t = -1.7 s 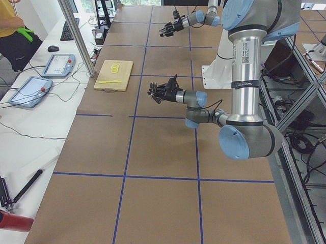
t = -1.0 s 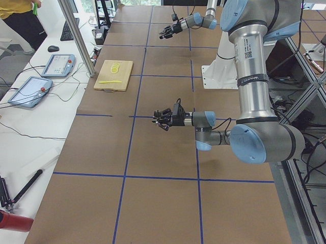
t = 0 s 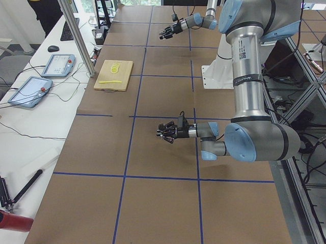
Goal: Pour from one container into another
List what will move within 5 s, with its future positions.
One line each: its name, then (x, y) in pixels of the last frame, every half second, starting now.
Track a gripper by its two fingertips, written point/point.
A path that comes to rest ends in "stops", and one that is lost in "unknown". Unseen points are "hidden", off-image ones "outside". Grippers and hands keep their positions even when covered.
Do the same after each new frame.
robot's left gripper: (157, 134)/(157, 131) (158, 137)/(159, 135) (160, 137)/(160, 135) (161, 137)/(161, 134) (161, 137)/(162, 134) (161, 137)/(162, 135) (162, 137)/(162, 135) (162, 138)/(162, 134) (162, 139)/(163, 133) (164, 142)/(166, 129) (166, 143)/(168, 130)

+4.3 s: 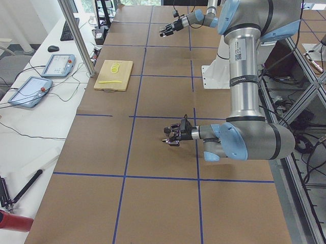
robot's left gripper: (163, 140)/(164, 131) (166, 142)/(168, 130) (168, 144)/(170, 131) (172, 147)/(175, 134) (176, 148)/(179, 135) (175, 156)/(178, 142) (174, 162)/(176, 147) (165, 164)/(167, 149) (148, 162)/(152, 148) (133, 159)/(140, 146) (129, 156)/(136, 143)

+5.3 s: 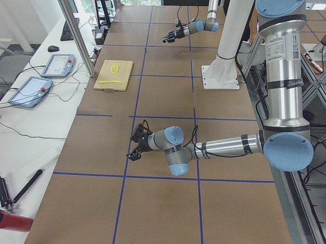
small clear glass: (166, 40) (168, 41) (170, 42) (171, 43) (171, 43) (171, 43) (171, 43) stops
robot's right gripper: (163, 42)/(163, 40) (167, 47)/(167, 44) (167, 46)/(168, 44) (167, 46)/(168, 43) (167, 47)/(168, 44) (167, 46)/(168, 43) (169, 47)/(169, 41) (169, 47)/(169, 42) (172, 47)/(172, 42) (179, 46)/(178, 42) (181, 39)/(179, 36)

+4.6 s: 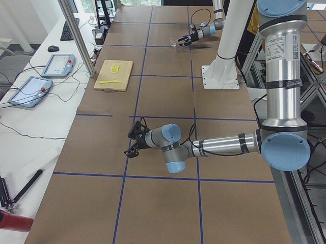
robot's left gripper: (126, 152)/(133, 139) (126, 152)/(132, 139) (125, 152)/(132, 138) (125, 152)/(132, 139) (128, 155)/(135, 141) (124, 164)/(132, 150) (129, 170)/(136, 153) (142, 178)/(148, 161) (144, 184)/(149, 166) (145, 177)/(149, 159) (150, 178)/(152, 160)
robot's right gripper: (180, 46)/(178, 42) (181, 38)/(179, 35) (177, 32)/(175, 29) (167, 29)/(166, 26) (155, 25)/(155, 20) (152, 17)/(151, 12) (160, 11)/(157, 6) (164, 11)/(162, 8) (169, 11)/(167, 8) (171, 11)/(169, 8) (169, 13)/(167, 9)

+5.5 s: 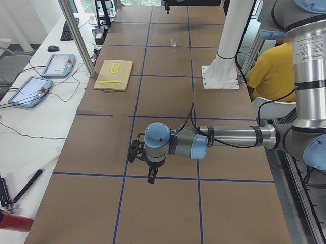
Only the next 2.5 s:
robot's left gripper: (152, 179)/(157, 161) (161, 188)/(164, 169) (167, 189)/(169, 170) (162, 187)/(164, 168) (157, 187)/(160, 168) (156, 186)/(159, 168)
robot's right gripper: (168, 16)/(167, 12) (169, 16)/(167, 12) (169, 17)/(167, 13) (166, 11)/(165, 7) (166, 8)/(165, 4) (166, 8)/(166, 4)

